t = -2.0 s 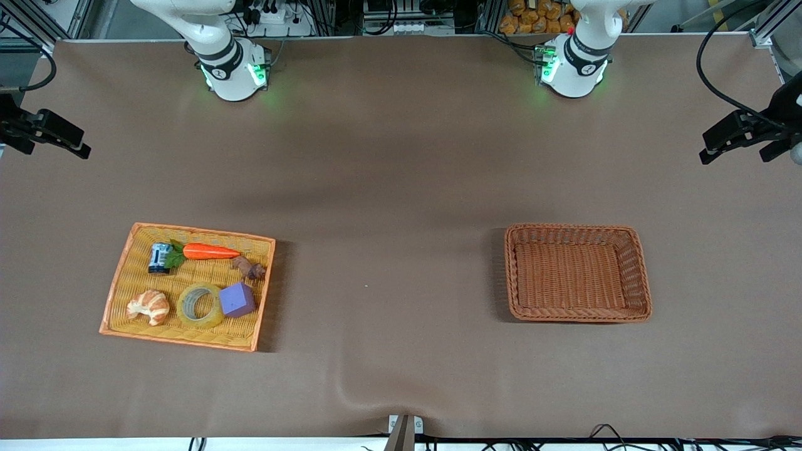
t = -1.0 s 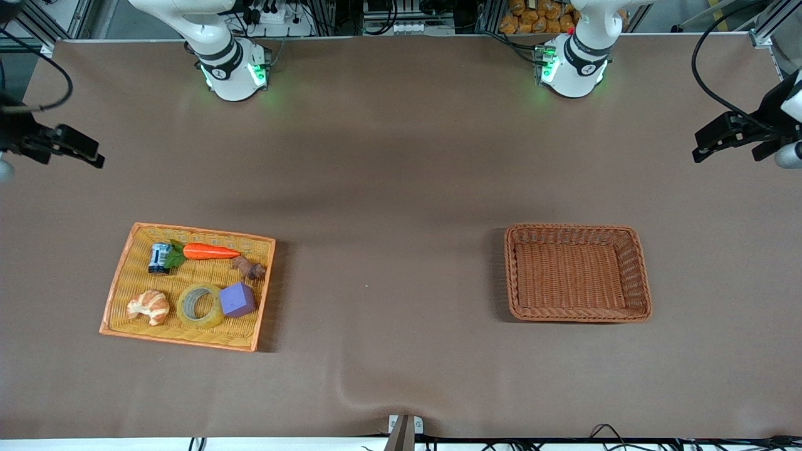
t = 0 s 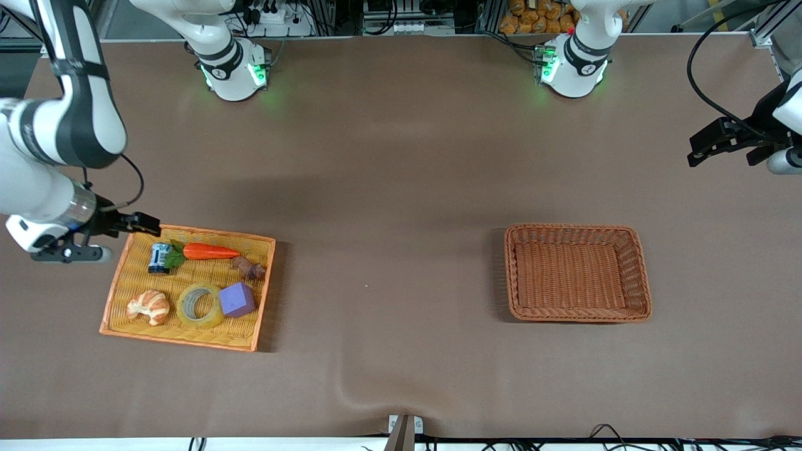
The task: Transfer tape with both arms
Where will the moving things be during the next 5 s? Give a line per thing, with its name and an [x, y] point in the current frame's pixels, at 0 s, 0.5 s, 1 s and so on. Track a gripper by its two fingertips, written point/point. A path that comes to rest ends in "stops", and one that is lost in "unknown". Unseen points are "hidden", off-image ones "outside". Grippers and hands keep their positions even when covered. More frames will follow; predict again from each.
yellow tape roll: [200, 306] [200, 306] [200, 306] [200, 306] [200, 306] [200, 306] [204, 307] [200, 306] [190, 303] [190, 287] [229, 273]
robot's left gripper: [692, 163]/[747, 161] [693, 166]/[748, 164] [693, 167]/[748, 165] [694, 167]/[748, 165] [693, 167]/[748, 166] [692, 174]/[747, 173] [689, 182]/[743, 181] [689, 182]/[742, 181] [689, 182]/[742, 181] [687, 185]/[741, 183] [683, 189]/[735, 188]
robot's right gripper: [117, 232]/[156, 231] [150, 258]/[185, 257] [167, 265]/[198, 276] [174, 273]/[198, 293] [180, 280]/[201, 301] [186, 285]/[203, 301] [193, 292]/[198, 297] [193, 293]/[198, 297] [178, 291]/[183, 296] [167, 276]/[173, 280] [204, 257]/[210, 262]

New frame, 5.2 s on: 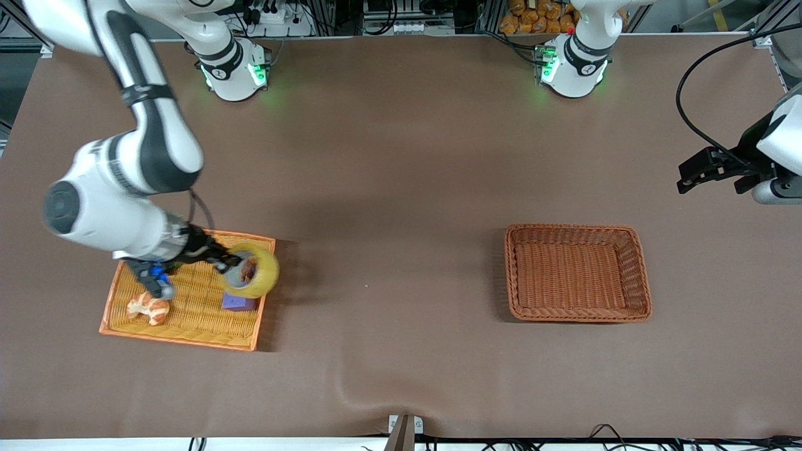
yellow tape roll: [249, 269] [310, 266] [371, 263] [411, 261] [410, 261] [410, 262] [410, 262] [410, 262] [428, 267] [492, 274] [547, 261]
robot's left gripper: [682, 189]/[735, 189] [678, 190]/[730, 190] [618, 204]/[667, 206] [543, 234]/[587, 237] [475, 247]/[514, 245] [434, 253]/[469, 249] [414, 259]/[447, 257] [414, 261]/[431, 260] [427, 266]/[435, 265] [527, 279]/[536, 279] [561, 260]/[569, 259]
robot's right gripper: [235, 255]/[241, 260] [323, 253]/[329, 259] [385, 245]/[392, 248] [392, 253]/[398, 256] [380, 253]/[405, 267] [319, 261]/[348, 283] [263, 252]/[292, 275] [192, 241]/[222, 258] [149, 226]/[180, 233] [119, 213]/[163, 215] [102, 200]/[148, 201]

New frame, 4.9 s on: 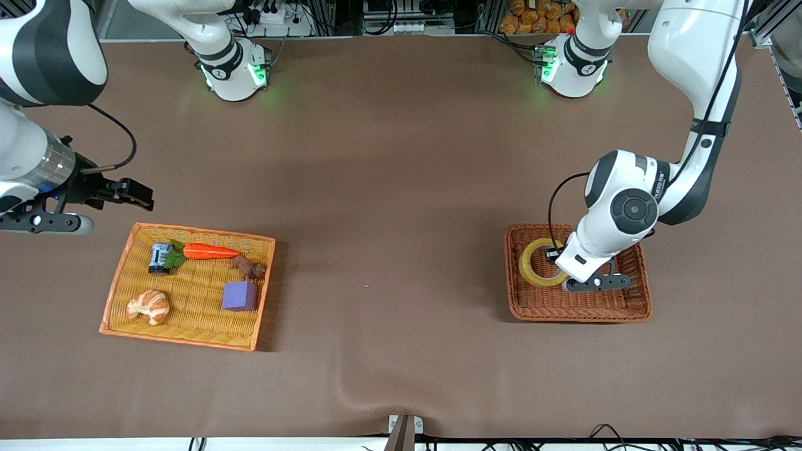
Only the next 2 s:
robot's left gripper: [559, 264]/[568, 263] [570, 260]/[583, 259] [596, 253]/[640, 250] [649, 206]/[703, 199] [669, 192]/[724, 182]
robot's right gripper: [104, 205]/[150, 206] [88, 175]/[137, 176] [78, 166]/[128, 166] [71, 157]/[122, 158] [71, 157]/[122, 158]

